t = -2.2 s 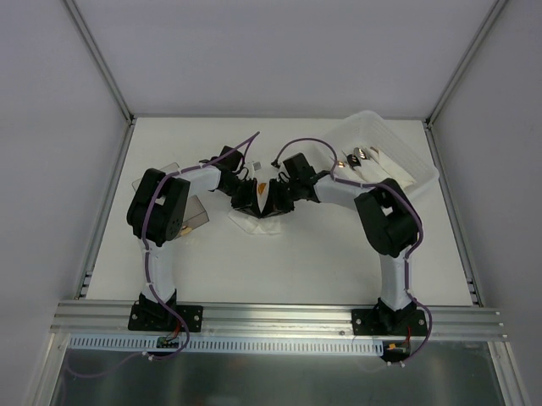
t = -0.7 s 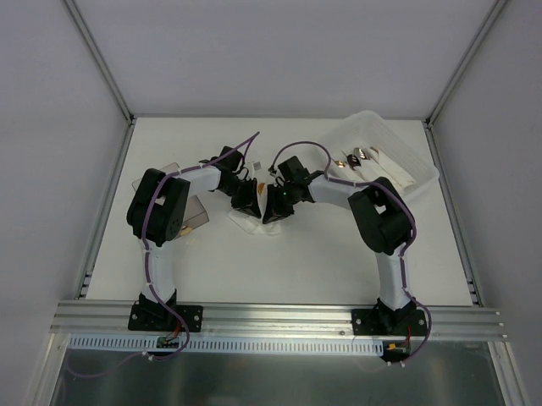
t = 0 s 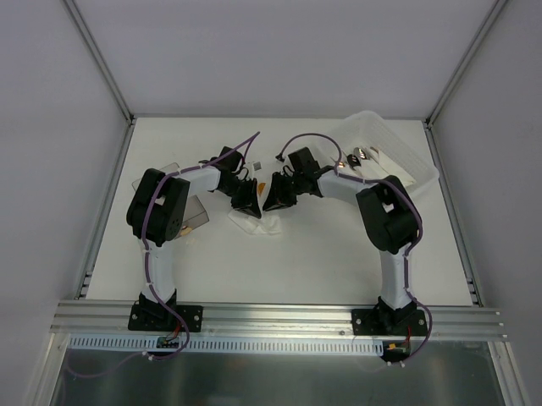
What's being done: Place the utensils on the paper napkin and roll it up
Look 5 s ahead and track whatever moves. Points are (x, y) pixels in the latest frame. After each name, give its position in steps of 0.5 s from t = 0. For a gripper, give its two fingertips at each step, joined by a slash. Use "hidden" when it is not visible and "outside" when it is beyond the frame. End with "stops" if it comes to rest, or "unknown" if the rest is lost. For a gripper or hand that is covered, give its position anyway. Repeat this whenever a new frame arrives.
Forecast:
white paper napkin: (258, 210) (258, 210) (262, 212) (264, 211) (268, 211) (267, 211) (266, 211) (268, 211) (268, 212) stops
robot's left gripper: (259, 216)/(259, 216) (259, 216)/(259, 216) (257, 212)/(259, 213) (261, 218)/(263, 218) (260, 221)/(261, 221) (255, 220)/(256, 221) (249, 216)/(250, 216) (249, 203)/(250, 203) (258, 212)/(259, 212) (256, 218)/(257, 218) (256, 218)/(257, 218)
robot's right gripper: (263, 209)/(265, 209) (263, 215)/(264, 215) (269, 222)/(269, 222) (266, 221)/(266, 221) (270, 215)/(271, 215) (262, 185)/(262, 185) (264, 211)/(265, 211) (267, 212)/(267, 212) (268, 212)/(268, 212) (271, 209)/(274, 210) (280, 204)/(282, 206)

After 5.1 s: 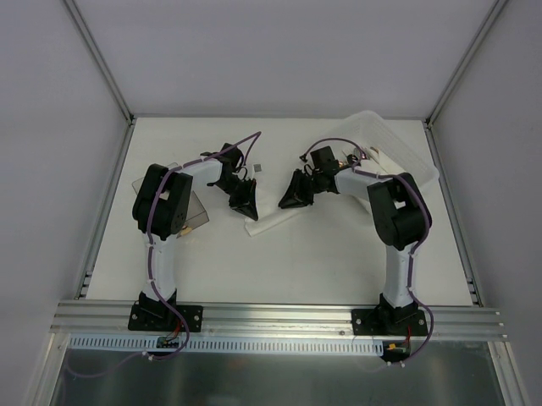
robot's left gripper: (256, 218)/(257, 218) (256, 218)/(257, 218) (243, 190)/(253, 188) (254, 191)/(259, 190) (267, 212)/(269, 211) (263, 211)/(264, 211) (262, 211)/(262, 210) (261, 210)/(262, 210) (261, 210)/(261, 210) (256, 208)/(257, 207) (249, 175)/(257, 173)

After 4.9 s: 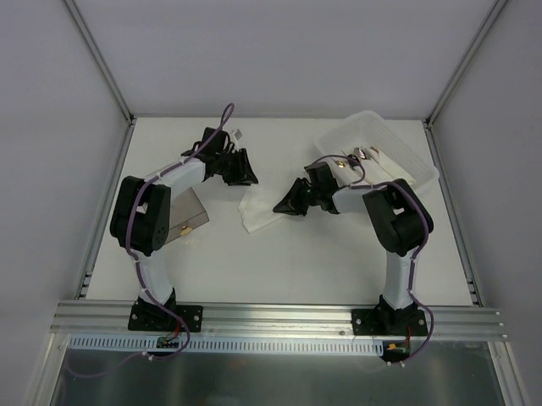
white paper napkin: (266, 209) (266, 209) (266, 209) (266, 208) (269, 211) (271, 213) (271, 213) (271, 213) (271, 216) (273, 218) (274, 220)
robot's left gripper: (250, 183)/(257, 182) (244, 188)/(252, 188) (249, 193)/(252, 193) (255, 184)/(256, 184) (266, 210)/(267, 209) (265, 222)/(265, 221) (265, 222)/(265, 222) (265, 222)/(265, 222) (273, 225)/(273, 225) (277, 232)/(278, 232) (278, 236)/(279, 236)
robot's right gripper: (274, 209)/(275, 210) (275, 210)/(275, 210) (274, 210)/(274, 210) (274, 209)/(275, 210) (274, 209)/(275, 209) (275, 210)/(275, 210) (281, 211)/(283, 212) (286, 208)/(287, 209) stops

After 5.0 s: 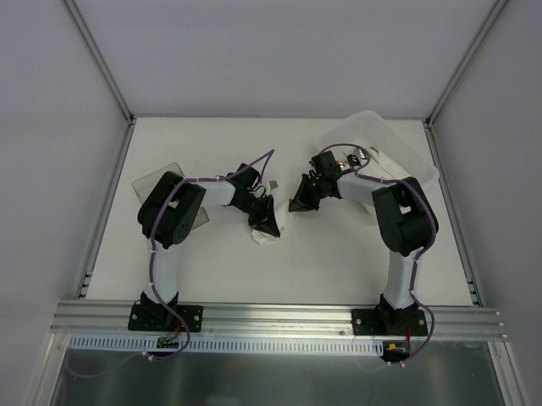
robot's left gripper: (278, 236)/(279, 236) (278, 236)/(279, 236) (278, 236)/(278, 236) (276, 232)/(280, 231) (263, 211)/(266, 210) (265, 235)/(266, 235) (266, 238)/(267, 238) (266, 239)/(268, 238) (262, 227)/(268, 227) (258, 205)/(266, 205) (266, 220)/(274, 220)
robot's right gripper: (288, 210)/(288, 210) (290, 206)/(290, 206) (281, 213)/(281, 213) (279, 217)/(279, 217) (279, 217)/(279, 217) (280, 218)/(280, 218) (279, 218)/(279, 219) (277, 229)/(277, 229) stops

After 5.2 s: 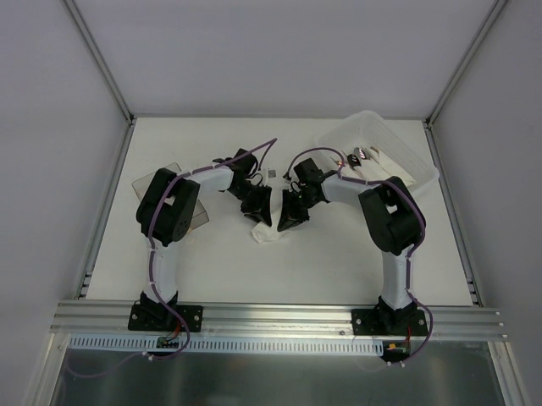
white paper napkin: (274, 222) (270, 191) (252, 146) (231, 118) (232, 127) (234, 132) (232, 131) (235, 130) (239, 129) (248, 131) (308, 127)
orange plastic utensils: hidden hidden (251, 142) (229, 115) (230, 123) (232, 129) (231, 128) (234, 127) (239, 126) (247, 128) (307, 125)
robot's left gripper: (267, 225)/(271, 225) (266, 212)/(267, 212) (242, 145)/(244, 145) (225, 127)/(226, 127) (230, 144)/(231, 143) (231, 145)/(232, 145) (231, 144)/(232, 144) (233, 142)/(234, 142) (239, 143)/(239, 143) (241, 143)/(242, 142) (222, 143)/(238, 144)
robot's right gripper: (279, 229)/(279, 229) (286, 221)/(288, 221) (303, 145)/(306, 144) (254, 125)/(263, 124) (234, 133)/(244, 133) (232, 140)/(243, 141) (233, 145)/(246, 147) (231, 141)/(240, 143) (234, 135)/(239, 140) (237, 135)/(238, 136) (298, 138)/(299, 138)

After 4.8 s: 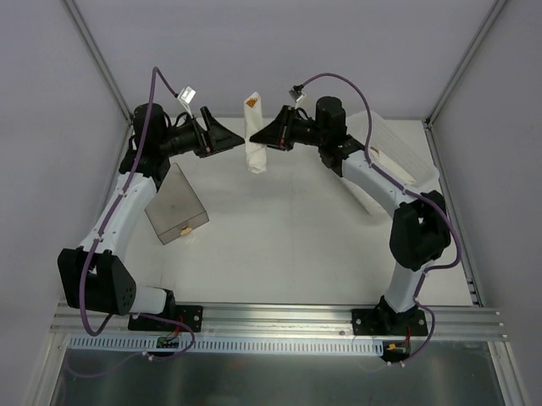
white paper napkin: (255, 134) (366, 120) (383, 149) (388, 164) (386, 178) (388, 181) (385, 188) (381, 194) (384, 194) (386, 194) (389, 195)
orange plastic utensils: (254, 130) (365, 118) (381, 148) (386, 163) (382, 177) (385, 177) (383, 184) (380, 191) (382, 192) (384, 192) (387, 192)
white plastic basket: (377, 162) (377, 162) (377, 162) (377, 163) (377, 170) (374, 181) (373, 186) (373, 186) (375, 186) stops
napkin roll with gold spoon: (362, 184) (362, 184) (362, 184) (362, 185) (359, 189) (352, 198) (348, 201) (349, 201) (351, 202) (353, 202) (356, 202)
napkin roll with black spoon: (374, 178) (374, 178) (374, 178) (374, 179) (372, 186) (367, 195) (365, 200) (366, 200) (368, 200) (371, 200) (373, 200)
napkin roll with silver spoon: (382, 172) (382, 172) (382, 172) (382, 172) (380, 180) (378, 192) (378, 197) (378, 197) (380, 197) stops
robot's left gripper: (232, 143)/(243, 138) (219, 159)/(236, 163) (214, 170)/(233, 176) (209, 176)/(228, 182) stops
robot's right gripper: (252, 139)/(252, 140) (362, 130)/(363, 130) (385, 157)/(387, 156) (389, 169)/(390, 168) (385, 187)/(386, 187) (378, 189)/(379, 190) (383, 187)/(384, 188) (378, 198)/(379, 199) (378, 200)/(380, 200) (377, 199)/(384, 201) (381, 190)/(394, 191)

